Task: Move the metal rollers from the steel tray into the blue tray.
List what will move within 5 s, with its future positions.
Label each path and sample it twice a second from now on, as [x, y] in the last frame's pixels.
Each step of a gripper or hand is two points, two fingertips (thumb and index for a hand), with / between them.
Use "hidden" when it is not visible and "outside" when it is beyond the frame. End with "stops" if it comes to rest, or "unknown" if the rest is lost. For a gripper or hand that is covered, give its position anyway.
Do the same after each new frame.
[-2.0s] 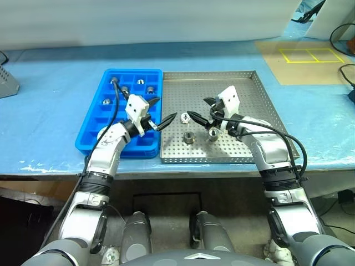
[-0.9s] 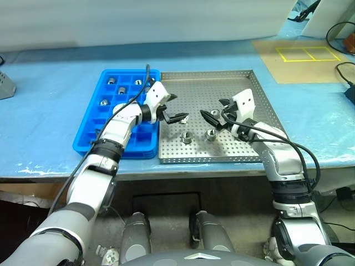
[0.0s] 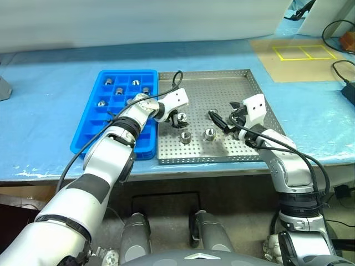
metal roller: [181, 118] [165, 104] [149, 91] [130, 93] [113, 105] [98, 115] hidden [100, 125] [89, 130] [82, 134] [83, 133]
metal roller: [185, 137] [186, 138] [187, 138] [192, 139] [194, 139] [195, 139] [196, 139] [187, 137] [179, 136] [173, 136] [163, 112]
metal roller: [210, 134] [211, 135] [211, 135] [216, 136] [217, 137] [218, 137] [220, 137] [211, 135] [202, 133] [197, 131] [201, 132]
metal roller: [213, 114] [214, 115] [215, 115] hidden hidden hidden hidden [214, 115] [205, 113] [198, 112] [202, 112]
metal roller: [234, 119] [235, 119] [236, 119] [242, 121] [245, 122] [246, 122] [247, 123] [235, 119] [225, 116] [218, 115] [219, 115]
metal roller: [238, 134] hidden hidden hidden hidden [252, 138] hidden [240, 134] [231, 130] [225, 128] [229, 129]
left gripper: [179, 112]/[188, 124] [161, 100]/[172, 108] [144, 88]/[156, 92] [125, 91]/[137, 92] [107, 103]/[120, 103] [93, 112]/[105, 112] [115, 103]/[137, 106] [172, 98]/[185, 110] [177, 117]/[184, 132] [177, 130]/[180, 144] [163, 108]/[171, 115]
right gripper: [230, 103]/[209, 112] [218, 102]/[199, 112] [206, 100]/[188, 112] [188, 99]/[173, 114] [176, 97]/[163, 112] [168, 95]/[158, 110] [177, 97]/[165, 111] [226, 95]/[210, 108] [241, 99]/[222, 110] [249, 101]/[228, 111] [239, 101]/[221, 111]

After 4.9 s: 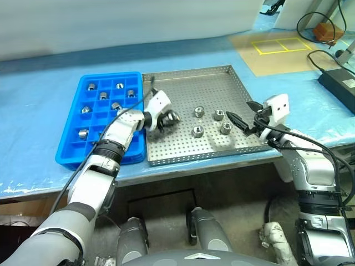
metal roller: [83, 133] hidden hidden hidden hidden [95, 128] [89, 131] [79, 137] [81, 135] hidden hidden
metal roller: [172, 116] [129, 95] [118, 102] [121, 104] hidden [110, 116] [104, 118] [95, 122] [98, 120] hidden hidden
metal roller: [198, 131] [212, 135] [221, 137] [221, 137] [221, 137] [211, 135] [203, 133] [196, 132] [179, 116] [149, 108] [128, 117]
metal roller: [199, 112] [215, 114] hidden [225, 116] [225, 116] [214, 114] [204, 112] [195, 111] [197, 112] hidden hidden
metal roller: [219, 115] hidden hidden hidden hidden [231, 117] [225, 116] [215, 114] [217, 114] hidden hidden
metal roller: [226, 128] [240, 134] [250, 139] [250, 139] [250, 139] [239, 134] [230, 130] [221, 127] [224, 128] hidden hidden
left gripper: [172, 111]/[180, 120] [124, 92]/[136, 95] [113, 98]/[125, 100] [116, 101]/[129, 104] [115, 95]/[138, 99] [168, 101]/[182, 111] [194, 114]/[205, 126] [196, 124]/[204, 134] [178, 111]/[188, 119] [145, 105]/[159, 110] [121, 114]/[137, 117]
right gripper: [246, 102]/[226, 112] [212, 95]/[197, 108] [202, 96]/[188, 111] [205, 99]/[191, 113] [210, 101]/[195, 115] [233, 105]/[215, 117] [252, 109]/[230, 120] [261, 113]/[238, 123] [235, 107]/[217, 119] [201, 105]/[189, 121] [186, 107]/[176, 125]

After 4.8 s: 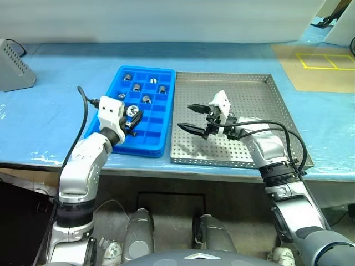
metal roller: hidden [112, 119] [107, 121] [100, 124] [92, 127] [99, 124] [98, 124] [98, 124] [98, 124] [91, 128] [93, 127]
metal roller: hidden [131, 110] [126, 111] [119, 113] [111, 115] [118, 113] [117, 113] [117, 113] [117, 113] [110, 115] [119, 112]
metal roller: [133, 111] [121, 126] hidden hidden hidden hidden hidden hidden hidden [99, 146] hidden
metal roller: hidden [230, 118] [222, 115] [207, 111] [193, 107] [181, 97] [174, 90] [173, 90] [174, 89] [165, 88] [176, 88]
metal roller: hidden hidden hidden hidden [227, 132] [235, 134] [234, 134] [235, 134] [236, 133] [229, 131] [231, 132]
left gripper: [125, 108]/[142, 111] [115, 123]/[130, 126] [121, 123]/[136, 127] [138, 111]/[154, 120] [156, 99]/[172, 112] [156, 97]/[172, 111] [154, 97]/[170, 111] [156, 96]/[172, 109] [165, 94]/[181, 107] [168, 94]/[184, 108] [142, 99]/[158, 111]
right gripper: [187, 106]/[177, 124] [183, 108]/[174, 126] [185, 107]/[176, 123] [191, 103]/[180, 115] [197, 99]/[184, 108] [198, 97]/[187, 104] [198, 96]/[187, 101] [204, 93]/[192, 101] [218, 94]/[202, 106] [214, 92]/[200, 104] [196, 85]/[183, 92]

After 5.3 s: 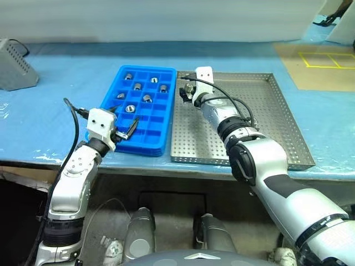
metal roller: hidden [126, 115] [142, 110] [156, 107] [154, 107] [152, 107] [142, 109] [117, 117] [97, 125] [95, 126] [94, 126]
metal roller: [130, 109] [145, 106] [161, 104] [174, 102] [173, 102] [171, 102] [161, 103] [136, 108] [115, 113] [113, 114] [113, 114]
metal roller: hidden hidden hidden [159, 127] [157, 127] [155, 127] [146, 128] [124, 136] [106, 142] [104, 143] [103, 144]
metal roller: [189, 89] [205, 89] [223, 90] [239, 91] hidden hidden hidden hidden [170, 88] [177, 100] [191, 115]
metal roller: [253, 123] [269, 132] [287, 142] [303, 151] hidden hidden hidden hidden [233, 117] stops
metal roller: hidden hidden hidden [300, 167] hidden hidden hidden hidden [233, 130] [231, 129] [230, 129]
left gripper: [120, 105]/[138, 118] [103, 122]/[128, 129] [87, 140]/[116, 142] [79, 149]/[110, 150] [85, 140]/[116, 141] [92, 130]/[121, 132] [110, 114]/[134, 122] [143, 106]/[163, 117] [170, 99]/[186, 111] [169, 100]/[185, 114] [165, 104]/[181, 116]
right gripper: [194, 86]/[181, 89] [203, 85]/[189, 88] [212, 83]/[198, 88] [224, 82]/[211, 87] [231, 85]/[218, 88] [238, 87]/[225, 90] [235, 82]/[222, 83] [246, 89]/[229, 92] [245, 103]/[228, 107] [240, 111]/[225, 114] [235, 111]/[223, 113]
human hand on the left: outside outside outside [54, 58]/[108, 87] [48, 70]/[105, 100] [41, 81]/[102, 112] outside outside outside outside outside
human hand on the right: outside outside outside outside outside outside outside outside [187, 75]/[176, 74] [183, 100]/[173, 99] [199, 106]/[182, 105]

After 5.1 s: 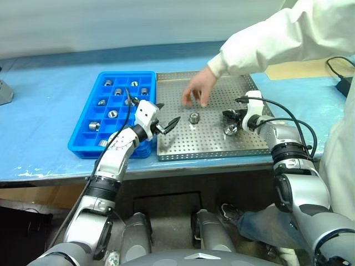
metal roller: [94, 126] [94, 126] [112, 118] [121, 115] hidden hidden hidden [97, 124] [97, 124] [100, 123] [109, 120]
metal roller: [113, 114] [113, 114] [131, 108] [140, 106] [134, 107] [129, 108] [131, 108] hidden hidden hidden hidden
metal roller: [103, 144] hidden [119, 137] [128, 134] hidden hidden hidden hidden hidden hidden hidden
metal roller: [194, 118] [197, 118] [212, 123] hidden hidden hidden [210, 121] [198, 119] [192, 115] [183, 106] [176, 105]
metal roller: [231, 115] [200, 96] [155, 93] [148, 112] [146, 116] [142, 121] [144, 122] hidden hidden [133, 125] [141, 123]
metal roller: [230, 129] [231, 130] hidden [261, 143] hidden hidden hidden [235, 133] [234, 134] [234, 134] hidden
left gripper: [164, 104]/[180, 117] [144, 100]/[161, 112] [94, 116]/[116, 127] [75, 119]/[101, 130] [88, 114]/[113, 125] [105, 111]/[127, 123] [129, 105]/[148, 117] [140, 106]/[157, 118] [138, 105]/[154, 118] [129, 107]/[145, 120] [114, 113]/[133, 125]
right gripper: [234, 110]/[222, 113] [201, 91]/[191, 95] [152, 88]/[145, 97] [147, 108]/[140, 118] [157, 103]/[149, 113] [167, 96]/[157, 107] [194, 96]/[182, 107] [204, 107]/[192, 117] [195, 110]/[183, 119] [186, 102]/[176, 109] [178, 100]/[169, 108]

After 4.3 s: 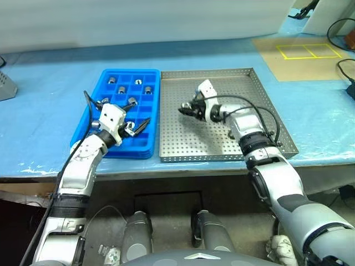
metal roller: [96, 125] [105, 121] [114, 117] [117, 117] [106, 121] [92, 128] [90, 128] [108, 121] [118, 116] [113, 118] [100, 124]
metal roller: hidden hidden hidden [135, 108] [124, 110] [111, 115] [109, 116] [126, 110] [136, 107] [132, 109] [119, 112]
metal roller: hidden hidden hidden [126, 135] hidden [99, 147] hidden [123, 135] [125, 135] [126, 135] hidden
metal roller: [186, 107] [179, 105] [172, 104] [165, 106] [154, 111] [141, 115] hidden [164, 111] [165, 111] [165, 111] hidden
metal roller: [130, 126] [138, 124] [146, 122] [150, 121] hidden hidden hidden [145, 121] [147, 121] [148, 121] hidden
metal roller: [234, 134] hidden hidden hidden [242, 135] [230, 131] [201, 105] [165, 118] [152, 131] [154, 139] [143, 140]
left gripper: [135, 104]/[150, 118] [120, 111]/[138, 123] [104, 117]/[125, 128] [106, 117]/[128, 129] [150, 104]/[167, 119] [173, 104]/[186, 119] [164, 101]/[179, 117] [127, 112]/[146, 125] [107, 117]/[129, 129] [118, 112]/[139, 125] [143, 103]/[161, 117]
right gripper: [189, 103]/[178, 110] [181, 101]/[172, 108] [173, 99]/[166, 107] [174, 97]/[166, 109] [203, 102]/[195, 112] [226, 120]/[216, 129] [205, 102]/[194, 110] [169, 114]/[164, 125] [155, 125]/[153, 138] [165, 119]/[161, 134] [190, 105]/[179, 117]

